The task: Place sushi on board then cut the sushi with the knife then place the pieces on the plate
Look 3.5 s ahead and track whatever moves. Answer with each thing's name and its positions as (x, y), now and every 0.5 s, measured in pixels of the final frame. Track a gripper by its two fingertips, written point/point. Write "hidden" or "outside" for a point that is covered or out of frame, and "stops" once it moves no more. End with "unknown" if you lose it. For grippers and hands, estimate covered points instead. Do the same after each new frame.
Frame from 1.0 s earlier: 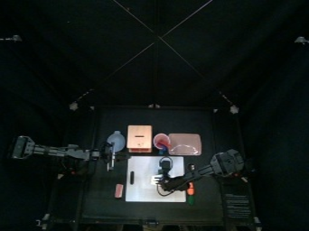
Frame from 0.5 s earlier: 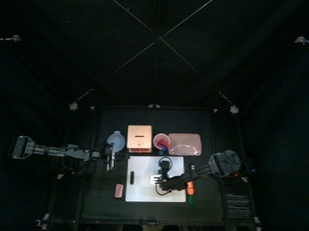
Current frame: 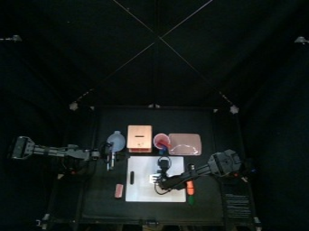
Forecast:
right gripper: (155, 178)/(165, 178) (158, 176)/(172, 174) (164, 170)/(176, 162) (169, 155)/(176, 143) (167, 154)/(169, 140) (163, 154)/(166, 139) (162, 152)/(165, 138) (161, 150)/(164, 136)

